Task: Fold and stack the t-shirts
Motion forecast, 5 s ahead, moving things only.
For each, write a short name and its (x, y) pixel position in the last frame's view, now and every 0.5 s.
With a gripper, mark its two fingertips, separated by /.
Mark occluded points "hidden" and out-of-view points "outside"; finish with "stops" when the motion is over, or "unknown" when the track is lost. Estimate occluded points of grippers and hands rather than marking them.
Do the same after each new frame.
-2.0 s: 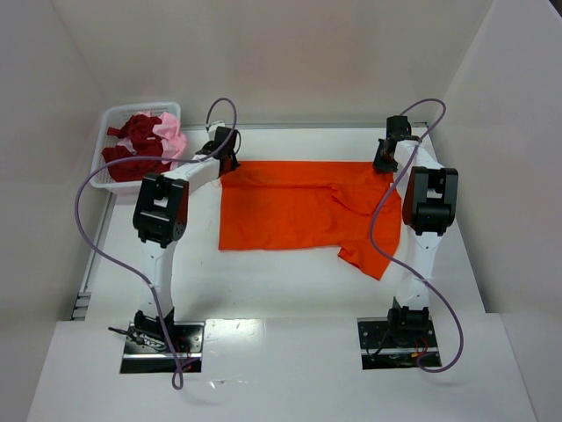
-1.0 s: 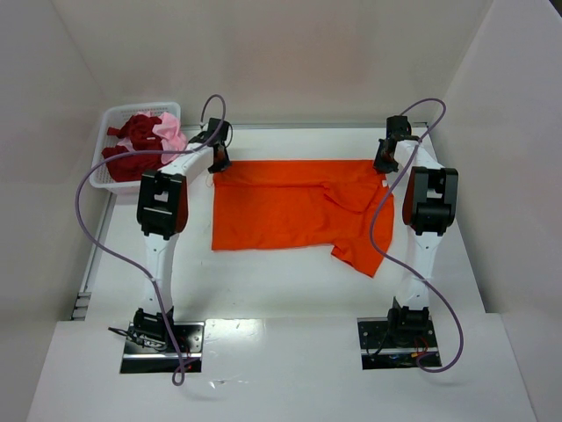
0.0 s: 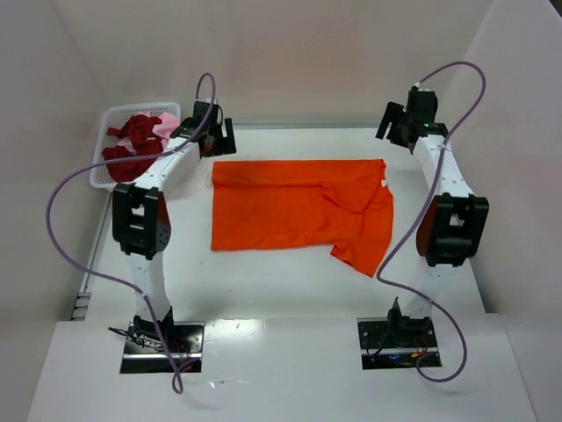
robot's left gripper: (206, 153)/(231, 150) (197, 175)/(224, 168) (198, 213)/(224, 207) (201, 216)/(228, 212) (203, 218)/(229, 214) (205, 221)/(231, 217) (206, 222)/(232, 217) (207, 224)/(233, 219) (211, 224)/(231, 217) (212, 239)/(230, 231) (208, 250)/(226, 242)
robot's right gripper: (379, 135)/(403, 143) (378, 174)/(404, 189) (379, 200)/(404, 217) (378, 214)/(394, 239) (381, 236)/(394, 261) (379, 250)/(389, 270) (379, 252)/(387, 267) (382, 254)/(383, 256) (383, 251)/(383, 251) stops

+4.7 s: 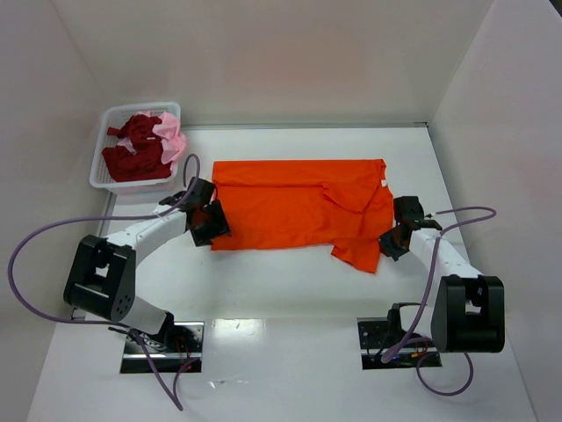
orange t-shirt: (306, 209) (306, 209) (305, 209) (303, 209) (302, 208) (301, 199) (299, 192) (297, 190) (295, 188) stops
robot's left gripper: (212, 243)/(230, 235) (209, 252)/(224, 245) (216, 248)/(216, 248) (212, 242)/(212, 242) (210, 244)/(210, 244) (216, 210)/(216, 210) (216, 197)/(216, 197) (212, 190)/(212, 190) (207, 185)/(207, 185) (207, 181)/(207, 181) (200, 184)/(212, 179)
robot's right gripper: (382, 250)/(382, 250) (383, 249)/(383, 249) (383, 249)/(383, 249) (384, 244)/(384, 244) (383, 241)/(383, 241) (385, 212)/(385, 212) (382, 191)/(382, 191) (379, 183)/(379, 183) (377, 179)/(377, 179) (374, 177)/(374, 177) (371, 175)/(371, 175)

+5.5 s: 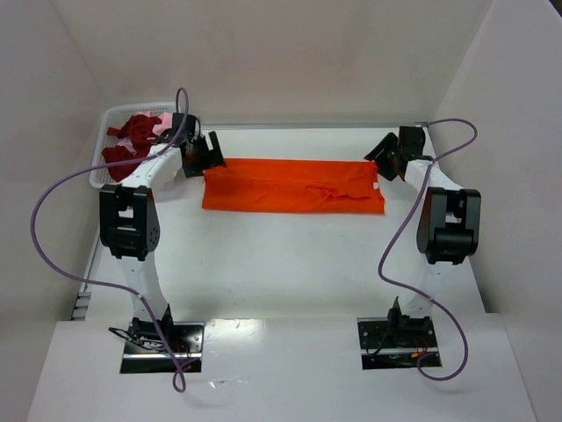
robot's left gripper: (205, 174)/(227, 165) (242, 173)/(264, 170) (228, 197)/(252, 194) stops
robot's right gripper: (366, 157)/(378, 170) (355, 176)/(365, 185) (338, 184)/(348, 190) (338, 190)/(346, 196) (340, 189)/(340, 189) (339, 153)/(341, 154) (339, 157)/(357, 167) (358, 185)/(372, 195) (367, 198)/(375, 204) (372, 207)/(372, 207) (375, 217)/(375, 217)

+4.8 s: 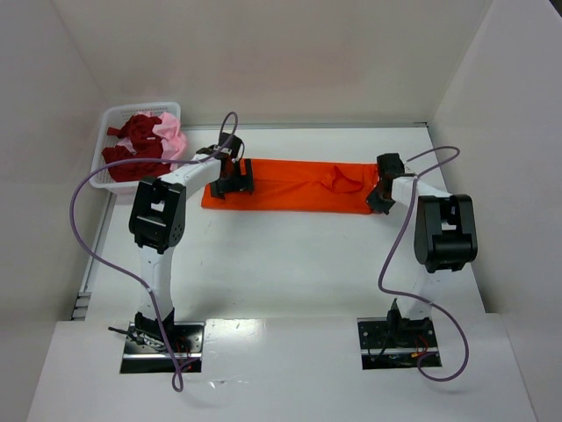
robot's right gripper: (374, 210)/(374, 210) (373, 215)/(380, 221) (375, 207)/(384, 214) (373, 210)/(380, 216) (376, 218)/(376, 218) (379, 226)/(379, 226) (373, 221)/(384, 231) (362, 182)/(374, 192) (353, 195)/(365, 203) (357, 206)/(361, 209) (361, 194)/(362, 195)

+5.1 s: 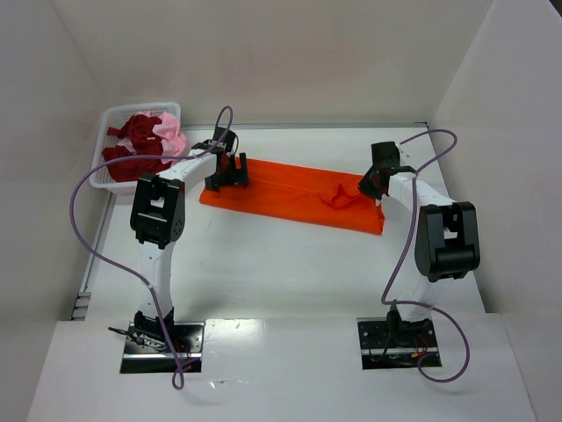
robot's right gripper: (363, 190)/(365, 192) (364, 182)/(365, 183) (358, 165)/(371, 176) (332, 174)/(344, 182) (331, 191)/(338, 195) (331, 183)/(331, 183) (322, 164)/(337, 171) (341, 159)/(359, 169) (346, 198)/(357, 206) (344, 191)/(353, 199) (345, 189)/(353, 196)

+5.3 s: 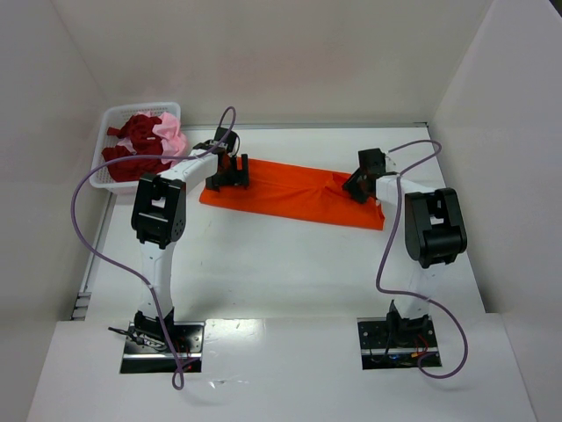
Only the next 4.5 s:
robot's right gripper: (345, 189)/(352, 196) (347, 185)/(351, 189) (344, 174)/(351, 182) (359, 158)/(369, 169) (349, 185)/(358, 195) (349, 185)/(351, 187) (349, 177)/(349, 177) (346, 174)/(346, 174) (339, 152)/(346, 159) (349, 170)/(367, 186)

